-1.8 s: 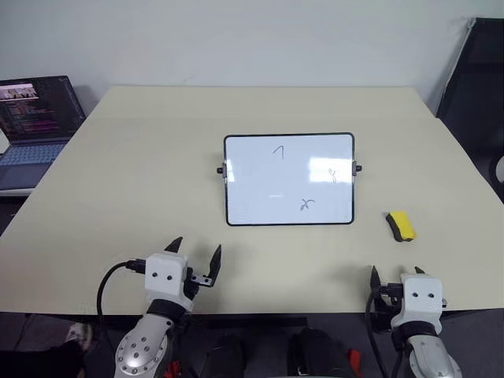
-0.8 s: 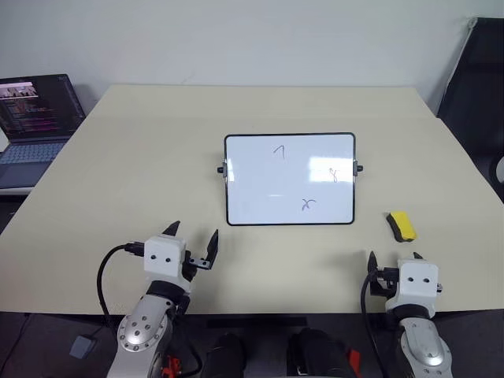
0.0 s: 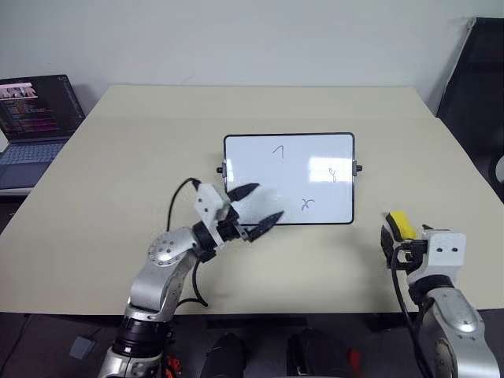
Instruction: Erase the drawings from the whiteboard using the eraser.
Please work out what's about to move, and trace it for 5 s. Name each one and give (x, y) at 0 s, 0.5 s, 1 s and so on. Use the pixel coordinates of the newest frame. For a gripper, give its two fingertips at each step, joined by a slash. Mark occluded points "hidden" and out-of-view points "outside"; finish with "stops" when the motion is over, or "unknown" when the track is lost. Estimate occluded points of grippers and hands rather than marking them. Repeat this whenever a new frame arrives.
yellow and black eraser: (401, 226) (395, 224) (395, 224) (395, 224) (396, 224) (397, 223) (372, 189) (353, 179) (338, 177) (333, 186) (335, 198)
left gripper: (259, 184)/(284, 211) (306, 219)/(315, 259) (307, 219)/(315, 259) (307, 218)/(315, 258) (307, 218)/(315, 258) (306, 218)/(314, 256) (289, 192)/(303, 224) (284, 185)/(300, 216) (283, 184)/(300, 214) (280, 184)/(298, 214) (275, 184)/(294, 212)
right gripper: (383, 225)/(423, 224) (388, 228)/(425, 229) (385, 223)/(420, 224) (382, 218)/(415, 220) (382, 214)/(408, 216) (383, 213)/(405, 216) (360, 184)/(381, 183) (342, 176)/(363, 173) (327, 175)/(347, 171) (322, 185)/(341, 181) (324, 196)/(344, 192)

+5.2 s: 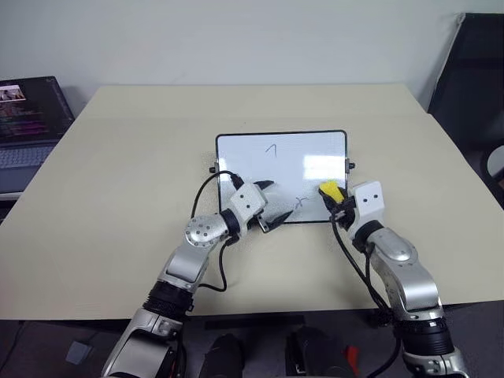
yellow and black eraser: (332, 194) (290, 158) (277, 153) (281, 156) (284, 158) (281, 153) (273, 158) (275, 159) (292, 163) (300, 184) (300, 191)
left gripper: (274, 182)/(293, 210) (245, 158)/(269, 183) (240, 154)/(265, 178) (240, 154)/(265, 178) (241, 154)/(266, 178) (241, 154)/(266, 178) (241, 154)/(266, 178) (241, 154)/(266, 178) (248, 157)/(273, 182) (258, 166)/(281, 193) (260, 177)/(282, 205)
right gripper: (320, 192)/(342, 187) (278, 159)/(296, 149) (267, 154)/(284, 144) (270, 157)/(288, 148) (274, 160)/(291, 151) (272, 155)/(289, 146) (264, 160)/(281, 150) (266, 162)/(282, 151) (282, 166)/(298, 155) (288, 186)/(304, 175) (289, 194)/(304, 182)

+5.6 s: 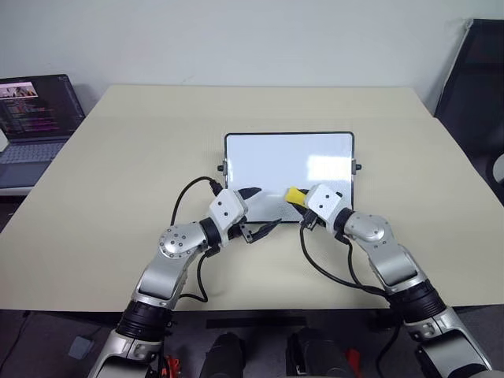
yellow and black eraser: (299, 198) (326, 208) (313, 210) (306, 210) (321, 209) (357, 205) (395, 203) (404, 217) (398, 222) (395, 226) (395, 228)
left gripper: (261, 189)/(282, 219) (259, 190)/(279, 220) (260, 189)/(281, 218) (259, 187)/(280, 217) (260, 186)/(281, 215) (270, 188)/(289, 219) (287, 196)/(302, 231) (304, 216)/(311, 256) (300, 219)/(307, 257) (298, 218)/(306, 256) (272, 188)/(295, 214)
right gripper: (290, 202)/(304, 190) (317, 212)/(332, 200) (304, 214)/(316, 201) (298, 215)/(308, 200) (314, 214)/(323, 200) (347, 207)/(362, 197) (383, 201)/(404, 196) (391, 212)/(411, 211) (386, 216)/(410, 216) (378, 215)/(413, 215) (373, 198)/(411, 194)

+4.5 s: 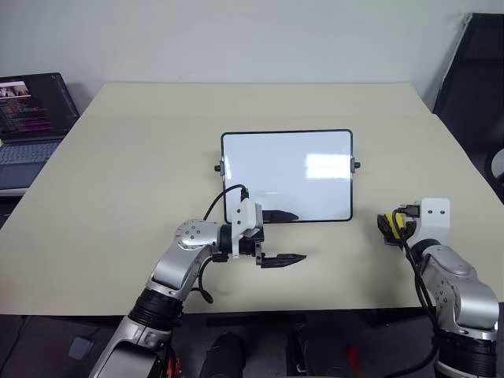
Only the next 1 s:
left gripper: (298, 218)/(306, 256) (272, 188)/(295, 214) (212, 205)/(245, 215)
right gripper: (378, 215)/(413, 215) (373, 198)/(411, 194) (376, 229)/(416, 229)

